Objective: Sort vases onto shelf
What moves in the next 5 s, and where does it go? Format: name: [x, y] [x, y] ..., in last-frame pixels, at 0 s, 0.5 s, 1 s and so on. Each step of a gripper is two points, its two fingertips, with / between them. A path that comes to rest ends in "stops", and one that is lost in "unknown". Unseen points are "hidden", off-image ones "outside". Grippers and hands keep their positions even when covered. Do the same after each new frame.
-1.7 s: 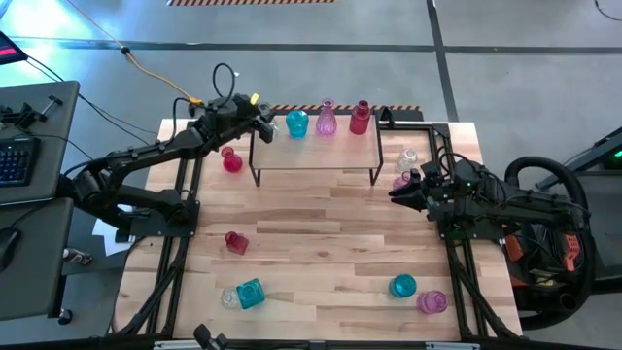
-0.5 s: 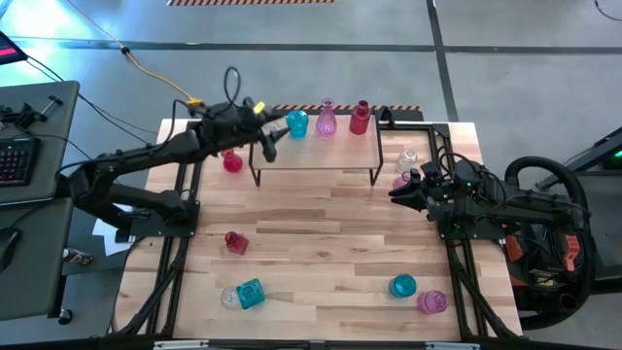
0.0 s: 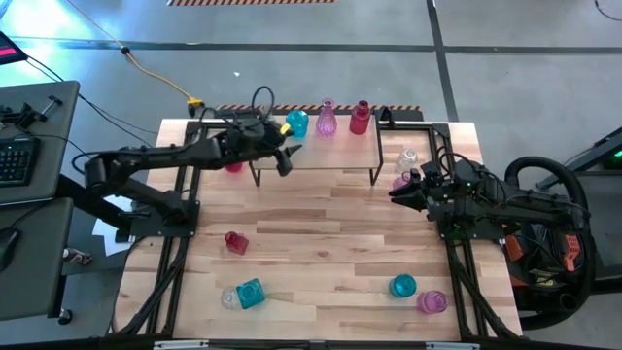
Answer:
robot's left gripper: [296, 133]/[302, 144] [300, 131]/[307, 141] [301, 129]/[308, 139] [287, 119]/[294, 130] [254, 131]/[261, 142] [246, 169]/[247, 181] [236, 200]/[238, 211] [231, 222]/[236, 232] [228, 226]/[234, 236] [227, 227]/[233, 237] [230, 232]/[231, 233]

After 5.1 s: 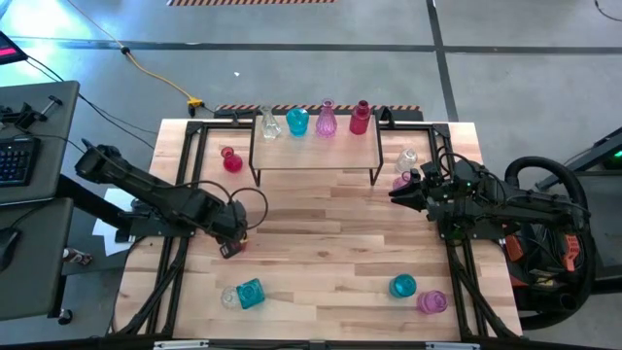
red square glass vase: [236, 243] [237, 242] [248, 243] [254, 244] [258, 247] [272, 241] [283, 227] [286, 213] [287, 205] [294, 209] [306, 205]
robot's left gripper: [231, 233]/[231, 233] [233, 233]/[233, 234] [240, 237]/[240, 237] [244, 237]/[245, 237] [247, 239]/[247, 240] [265, 231]/[265, 232] [273, 218]/[273, 219] [276, 204]/[276, 205] [276, 196]/[276, 197] [282, 199]/[282, 199] [295, 195]/[294, 196]
robot's right gripper: [391, 200]/[389, 195] [391, 200]/[389, 195] [391, 200]/[389, 195] [389, 180]/[389, 180] [385, 176]/[384, 174] [374, 168]/[373, 166] [358, 163]/[358, 159] [350, 167]/[350, 163] [350, 165]/[351, 162] [350, 180]/[349, 169] [350, 166]/[352, 161]

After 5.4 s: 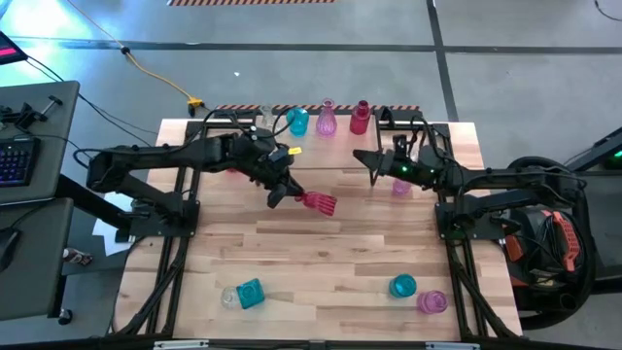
red square glass vase: [317, 201] [317, 201] [318, 200] [315, 194] [313, 188] [312, 187] [312, 187] [316, 185] [323, 181] [347, 163] [383, 136]
robot's left gripper: [305, 193]/[305, 193] [311, 187]/[311, 188] [306, 191]/[307, 191] [302, 192]/[302, 192] [301, 178]/[301, 179] [302, 177]/[302, 177] [303, 176]/[303, 177] [304, 174]/[305, 177] [301, 167]/[302, 172] [297, 161]/[298, 166] [297, 161]/[298, 166]
robot's right gripper: [353, 151]/[353, 154] [353, 151]/[352, 155] [349, 167]/[348, 168] [323, 185]/[330, 171] [305, 198]/[314, 178] [304, 194]/[313, 178] [305, 191]/[312, 181] [306, 192]/[313, 182] [312, 193]/[319, 183] [341, 161]/[351, 151] [385, 129]/[397, 125]

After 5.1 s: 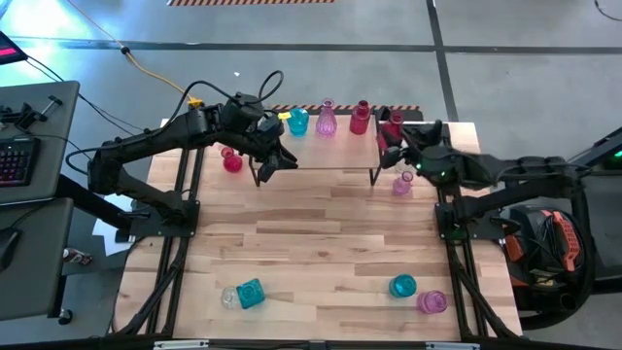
red square glass vase: [391, 130] [377, 142] [368, 152] [363, 144] [361, 139] [361, 138] stops
robot's left gripper: [297, 161]/[298, 166] [297, 161]/[298, 166] [297, 161]/[298, 166] [297, 160]/[297, 165] [272, 161]/[273, 166] [257, 162]/[259, 167] stops
robot's right gripper: [383, 131]/[395, 127] [369, 140]/[381, 137] [361, 146]/[373, 146] [355, 140]/[367, 139] [353, 134]/[365, 133] [352, 136]/[364, 135] [354, 135]/[365, 134] stops

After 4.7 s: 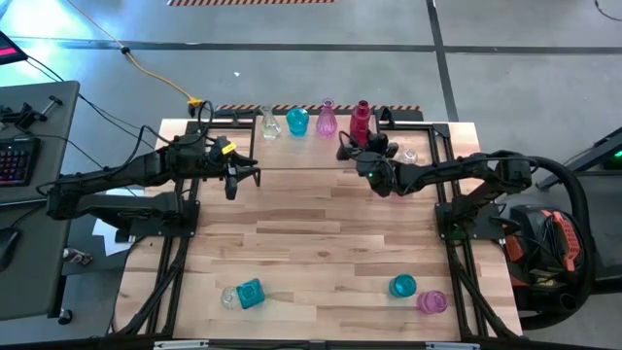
robot's right gripper: [352, 131]/[366, 131] [351, 131]/[366, 131] [356, 126]/[372, 126] [357, 128]/[373, 126] [346, 153]/[361, 148] [344, 149]/[359, 144] [340, 151]/[354, 146] [341, 158]/[354, 152] [378, 166]/[390, 165] [406, 172]/[420, 172] [412, 173]/[428, 173]

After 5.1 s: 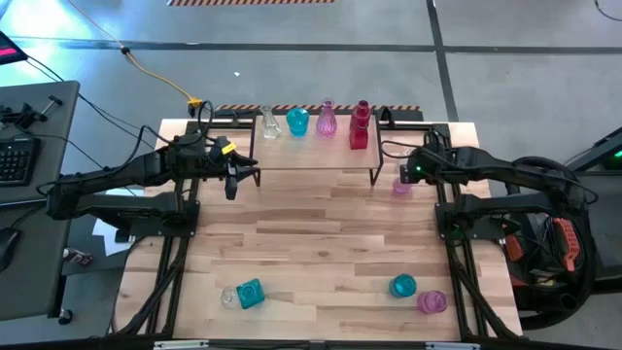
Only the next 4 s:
small pink glass vase: [402, 184] [402, 184] [402, 184] [403, 184] [403, 184] [402, 188] [400, 195] [386, 202] [361, 191]
robot's right gripper: [411, 174]/[427, 173] [409, 176]/[425, 175] [408, 176]/[421, 175] [408, 177]/[415, 177] [412, 177]/[412, 177] [413, 182]/[413, 182] [410, 187]/[410, 187] [391, 203]/[391, 203] [368, 184]/[368, 184]

